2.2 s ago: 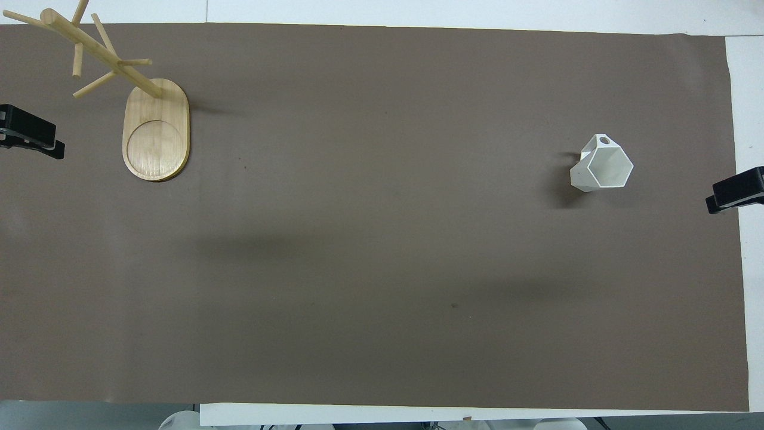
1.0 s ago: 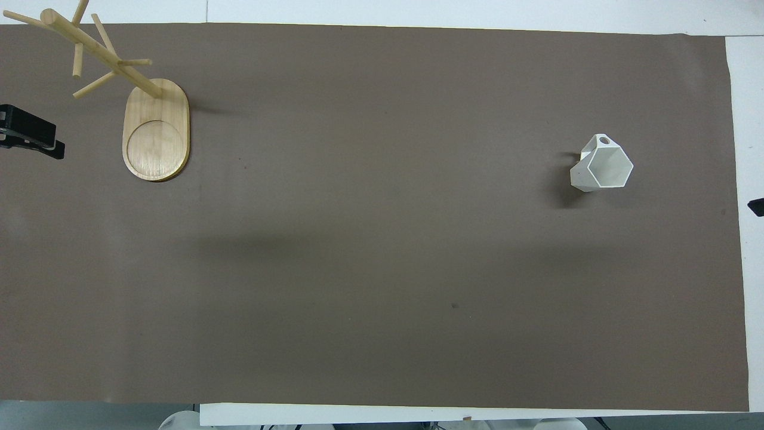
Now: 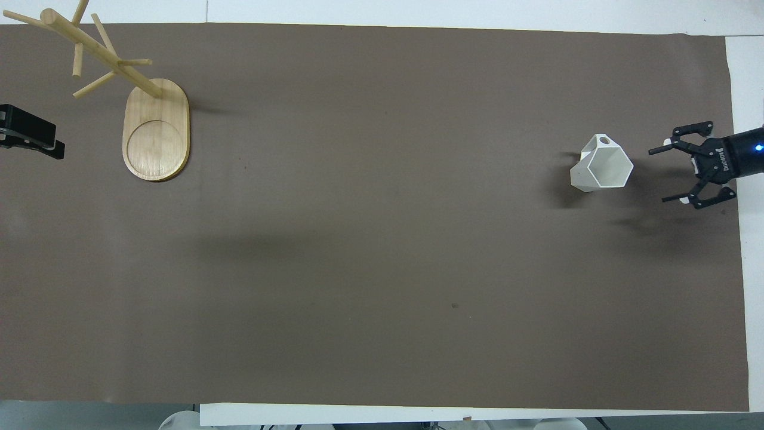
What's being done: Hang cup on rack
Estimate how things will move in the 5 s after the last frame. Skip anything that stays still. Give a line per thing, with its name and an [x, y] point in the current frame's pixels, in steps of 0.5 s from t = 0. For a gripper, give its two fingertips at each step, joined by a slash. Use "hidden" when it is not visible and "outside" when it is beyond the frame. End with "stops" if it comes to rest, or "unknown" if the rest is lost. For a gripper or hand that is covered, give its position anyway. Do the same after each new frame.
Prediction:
white hexagonal cup: [602, 165] [602, 165] [602, 165] [602, 165] [598, 166] [594, 165] [592, 163] [587, 166] [545, 143] [472, 99] [370, 109]
robot's left gripper: [54, 150]/outside [54, 150]/outside [54, 150]/outside [54, 150]/outside [54, 150]/outside [54, 150]/outside [54, 150]/outside [54, 150]/outside [54, 150]/outside [58, 150]/outside [165, 134]/[99, 139]
robot's right gripper: [646, 154]/[659, 198] [628, 145]/[638, 187] [613, 145]/[621, 187] [602, 154]/[610, 195] [595, 156]/[603, 197] [583, 149]/[589, 191] [571, 152]/[578, 193] [566, 161]/[572, 195] [532, 139]/[536, 172] [455, 92]/[452, 126] [353, 103]/[345, 136]

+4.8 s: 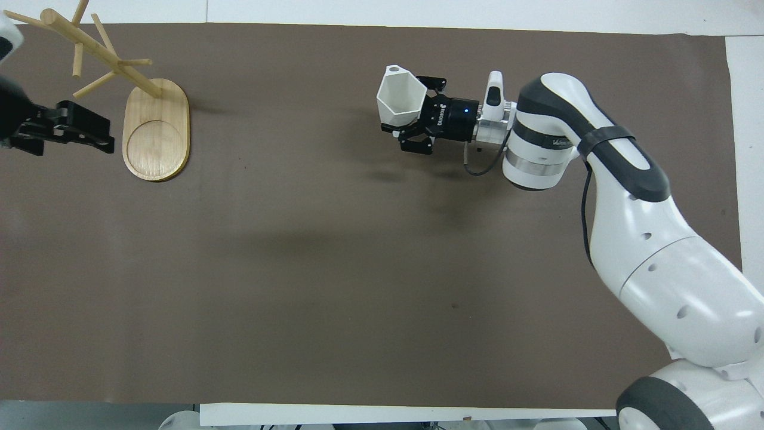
white hexagonal cup: [401, 97] [322, 129] [293, 147] [297, 152] [298, 152] [301, 153] [301, 153] [302, 153] [303, 152] [295, 139] [269, 99]
robot's left gripper: [106, 144]/[39, 146] [251, 139]/[190, 146] [297, 120]/[243, 130] [290, 140]/[237, 149] [288, 147]/[253, 154] [296, 157]/[271, 170] [282, 162]/[278, 164] [282, 161]/[279, 163] [283, 160]/[281, 161] [274, 145]/[271, 147] [243, 110]/[241, 111]
robot's right gripper: [389, 93]/[382, 125] [315, 124]/[306, 157] [290, 140]/[277, 174] [294, 142]/[281, 175] [295, 142]/[282, 175] [295, 142]/[282, 175] [294, 143]/[281, 176] [295, 142]/[282, 175] [302, 137]/[285, 179] [314, 126]/[296, 167] [335, 110]/[317, 152]

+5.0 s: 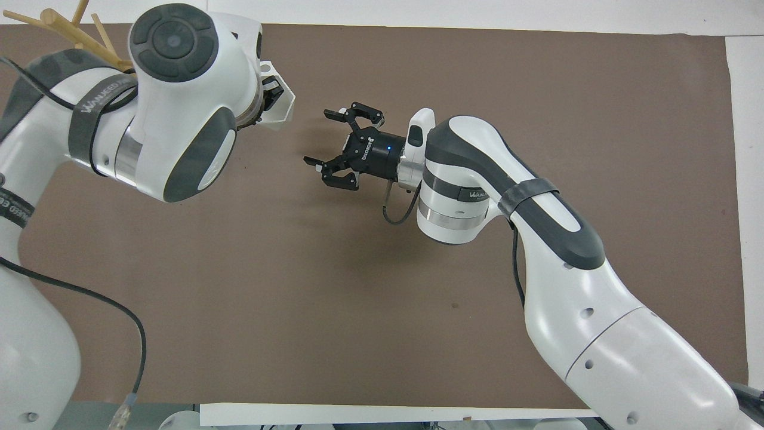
white hexagonal cup: [267, 97] [213, 89] [191, 97] [184, 90] [174, 82] [158, 81] [147, 86] stops
robot's left gripper: [240, 109]/[238, 111] [191, 108]/[189, 110] [181, 120]/[180, 121] [173, 112]/[172, 114] [164, 102]/[163, 104] [146, 101]/[145, 103] [133, 104]/[132, 106] [134, 97]/[117, 128] [110, 135]/[73, 171] [74, 156]/[17, 180] [28, 168]/outside
robot's right gripper: [337, 108]/[320, 151] [375, 91]/[362, 136] [427, 86]/[421, 131] [480, 82]/[476, 133] [542, 102]/[537, 154] [594, 130]/[576, 182] [642, 163]/[599, 197] [694, 205]/[628, 210] [749, 217]/[679, 217] [743, 224]/[675, 220] [737, 218]/[670, 214]

